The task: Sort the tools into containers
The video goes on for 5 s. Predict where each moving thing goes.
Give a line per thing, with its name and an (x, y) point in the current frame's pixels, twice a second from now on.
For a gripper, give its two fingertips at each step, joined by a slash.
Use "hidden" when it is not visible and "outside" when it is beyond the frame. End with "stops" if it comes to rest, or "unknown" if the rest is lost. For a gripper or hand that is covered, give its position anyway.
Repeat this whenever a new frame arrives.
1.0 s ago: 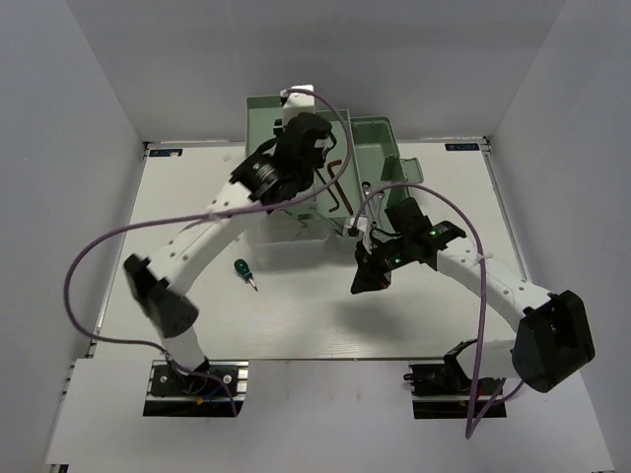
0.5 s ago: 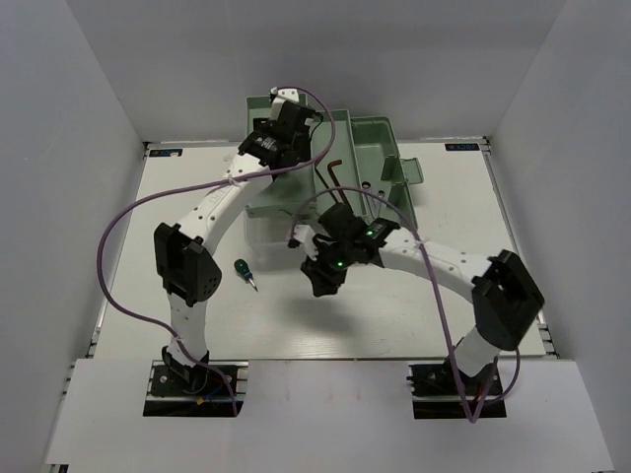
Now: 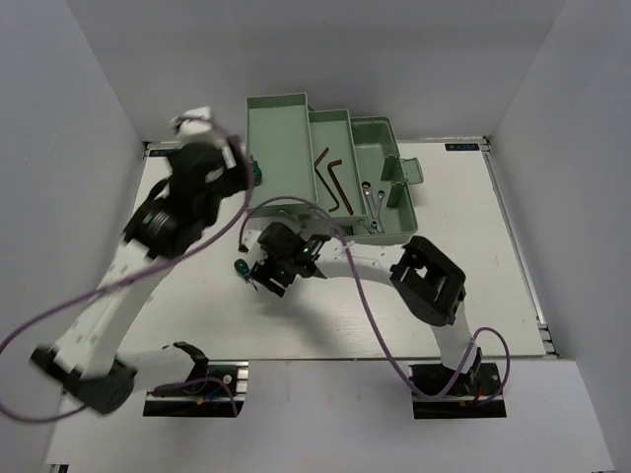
green-handled screwdriver: (245, 273) hidden hidden (253, 293) hidden hidden hidden (280, 163) (280, 162) (280, 164) (286, 166)
robot's left gripper: (205, 171)/(242, 164) (173, 237)/(206, 224) (159, 259)/(190, 244) (155, 274)/(184, 254) (172, 292)/(199, 271) (208, 286)/(234, 269) (211, 287)/(237, 270) (209, 288)/(234, 272) (205, 292)/(230, 276) (236, 294)/(236, 294) (252, 286)/(258, 279)
robot's right gripper: (270, 289)/(281, 269) (236, 285)/(250, 266) (243, 277)/(249, 272) (247, 305)/(251, 298) (257, 249)/(260, 240) (276, 173)/(286, 156) (273, 170)/(273, 170) (289, 268)/(277, 241) (272, 259)/(269, 236) (271, 244)/(271, 244) (272, 242)/(272, 242)

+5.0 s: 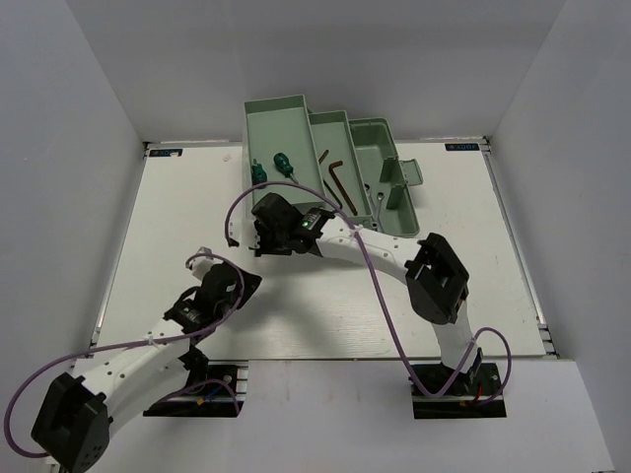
green-handled screwdriver: (285, 167) (300, 160) (317, 154) (332, 148) (347, 143) (359, 140) (388, 144) (399, 162) (384, 167) (376, 172) (376, 172)
stubby green screwdriver: (258, 174) (274, 169) (288, 164) (290, 160) (300, 154) (314, 150) (343, 153) (366, 172) stops
green toolbox with clear lid: (327, 178) (332, 175) (339, 172) (341, 170) (344, 167) (349, 165) (366, 161) (385, 163) (386, 165) stops
robot's left gripper: (251, 286)/(258, 278) (256, 274)/(257, 273) (265, 244)/(271, 235) (263, 242)/(270, 233) (267, 229)/(274, 220) (274, 220)/(281, 212) (302, 181)/(307, 176) (336, 181)/(340, 179) (310, 178)/(320, 180) (271, 219)/(283, 221) (234, 240)/(264, 250)
robot's right gripper: (272, 243)/(272, 243) (273, 238)/(273, 238) (277, 242)/(280, 224) (309, 215)/(309, 215) (432, 160)/(447, 155) (419, 194)/(434, 196) (422, 202)/(422, 202) (415, 213)/(437, 215) (446, 182)/(474, 180) (423, 217)/(440, 214) (421, 256)/(449, 255)

